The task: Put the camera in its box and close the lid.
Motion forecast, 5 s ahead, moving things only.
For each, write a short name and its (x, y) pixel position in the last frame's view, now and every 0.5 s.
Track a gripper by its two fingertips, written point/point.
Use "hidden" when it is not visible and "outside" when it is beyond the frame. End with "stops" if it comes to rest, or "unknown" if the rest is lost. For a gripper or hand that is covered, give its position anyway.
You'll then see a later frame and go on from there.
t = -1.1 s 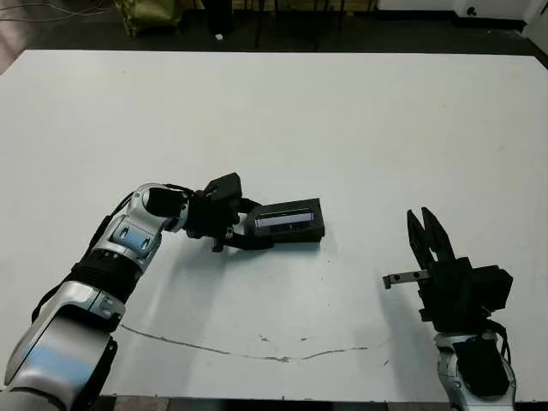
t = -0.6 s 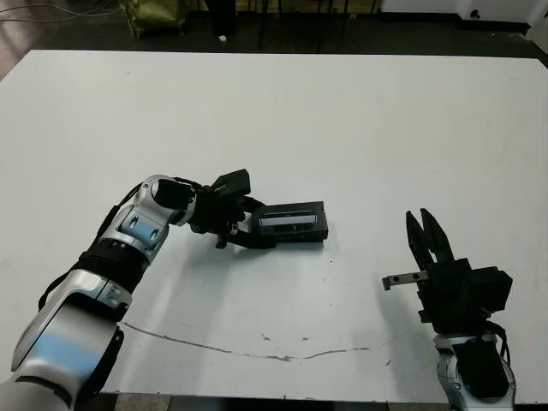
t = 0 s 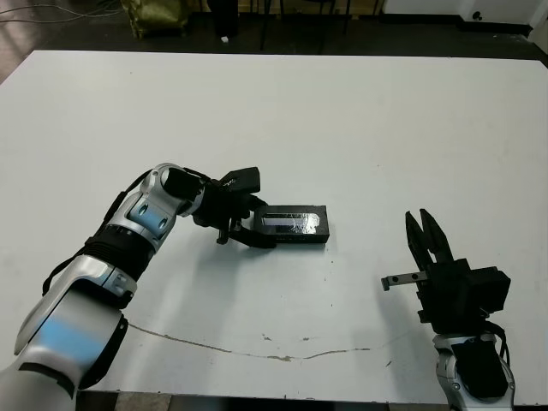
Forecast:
left gripper: (271, 208)/(277, 246) (284, 206)/(278, 270) (282, 206)/(277, 271) (272, 202)/(277, 257) (263, 199)/(270, 254) (251, 191)/(261, 247) (241, 170)/(258, 217) (232, 138)/(260, 173) (250, 151)/(268, 158) (289, 193)/(297, 194) (283, 209)/(292, 211)

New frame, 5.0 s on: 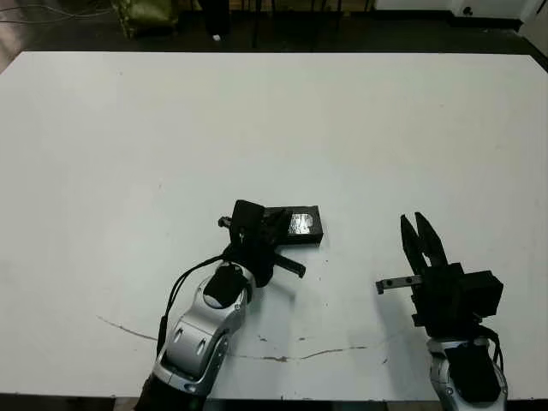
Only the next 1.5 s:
left gripper: (283, 209)/(292, 211) (281, 208)/(290, 210) (261, 194)/(269, 196) (169, 161)/(177, 160)
right gripper: (402, 215)/(416, 212) (401, 215)/(415, 212) (400, 214)/(415, 212) (415, 197)/(431, 195)

